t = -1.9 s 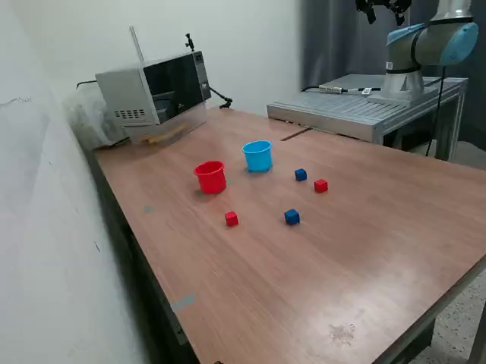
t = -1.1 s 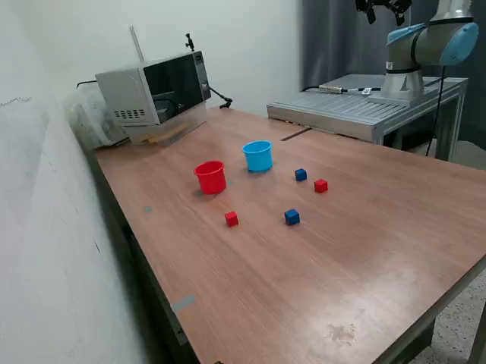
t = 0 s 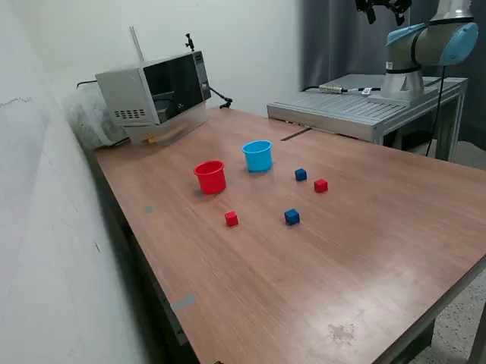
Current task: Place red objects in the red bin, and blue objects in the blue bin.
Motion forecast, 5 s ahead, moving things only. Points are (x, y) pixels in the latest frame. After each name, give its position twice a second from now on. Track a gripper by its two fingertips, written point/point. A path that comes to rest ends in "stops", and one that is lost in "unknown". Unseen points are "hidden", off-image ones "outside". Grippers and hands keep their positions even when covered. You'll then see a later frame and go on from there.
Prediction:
gripper: (373, 23)/(399, 24) (360, 23)/(386, 24) (334, 16)/(360, 15) (312, 40)/(342, 41) (279, 92)/(306, 98) (258, 145)/(280, 157) (246, 175)/(265, 190) (235, 195)/(253, 211) (225, 199)/(241, 215) (224, 202)/(239, 219) (226, 206)/(242, 222)

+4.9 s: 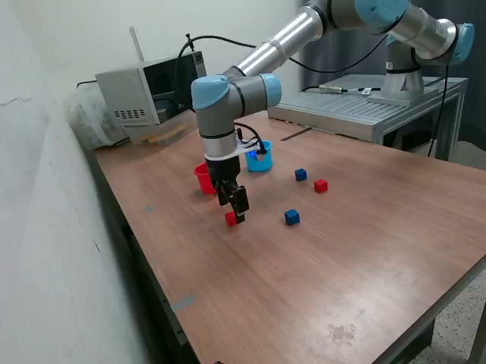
red cube: (232, 219) (232, 219) (232, 219) (232, 219) (232, 219) (231, 219) (232, 214) (229, 179) (223, 151) (215, 139) (213, 144)
gripper: (225, 205)/(241, 221) (229, 208)/(245, 225) (228, 210)/(244, 226) (225, 209)/(241, 225) (225, 209)/(240, 225) (232, 222)/(232, 222) (234, 221)/(234, 221) (230, 183)/(230, 183) (225, 144)/(225, 144) (215, 137)/(215, 137) (214, 146)/(214, 146)

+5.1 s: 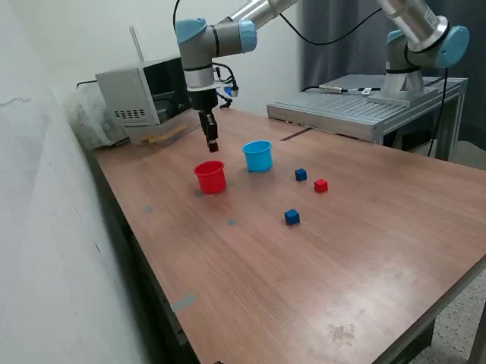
gripper: (213, 148)/(213, 148) (210, 155)/(210, 155) (210, 159)/(210, 159) (207, 150)/(212, 161) (218, 128)/(228, 138) (268, 105)/(292, 109) (314, 125)/(348, 128) (316, 164)/(348, 173) (301, 182)/(327, 195) (301, 191)/(326, 205) (304, 197)/(329, 212)

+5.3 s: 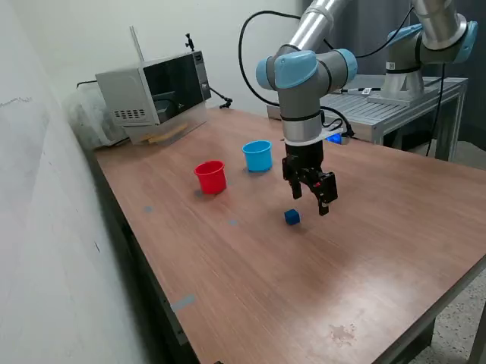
blue cube: (292, 217) (292, 217) (292, 217) (292, 217) (292, 217) (292, 217) (292, 217) (293, 218) (296, 214) (283, 166) (275, 150)
gripper: (300, 198)/(325, 213) (291, 199)/(314, 215) (283, 202)/(304, 219) (280, 203)/(301, 220) (281, 204)/(302, 221) (285, 205)/(306, 222) (287, 206)/(309, 223) (298, 219)/(298, 219) (300, 213)/(300, 213) (286, 166)/(286, 166) (269, 130)/(269, 130)

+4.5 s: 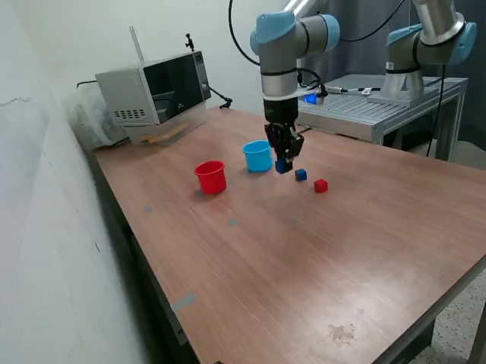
blue cube: (283, 166) (275, 150) (267, 135) (262, 125) hidden hidden hidden hidden hidden hidden hidden
gripper: (286, 166)/(286, 166) (269, 130)/(269, 130) (265, 124)/(265, 124) (265, 128)/(265, 128) (260, 122)/(268, 132) (260, 117)/(268, 126) (286, 108)/(302, 116) (329, 111)/(357, 116) (347, 134)/(378, 140) (346, 151)/(376, 160) (331, 163)/(356, 174)

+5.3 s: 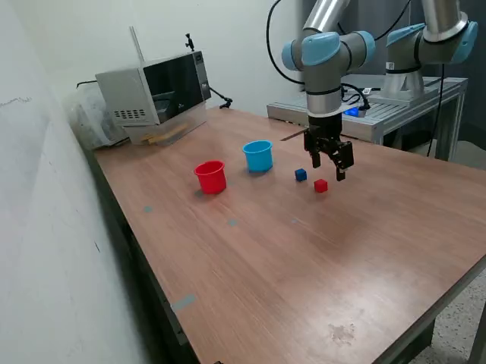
red cube: (320, 186) (320, 186) (320, 186) (320, 186) (320, 186) (320, 186) (321, 186) (323, 187) (325, 185) (310, 164) (286, 143)
gripper: (319, 167)/(341, 179) (312, 170)/(332, 183) (315, 172)/(337, 184) (317, 173)/(338, 186) (316, 176)/(338, 188) (317, 176)/(338, 189) (317, 176)/(338, 189) (328, 186)/(328, 186) (329, 186)/(329, 186) (321, 166)/(321, 166) (264, 130)/(264, 130)

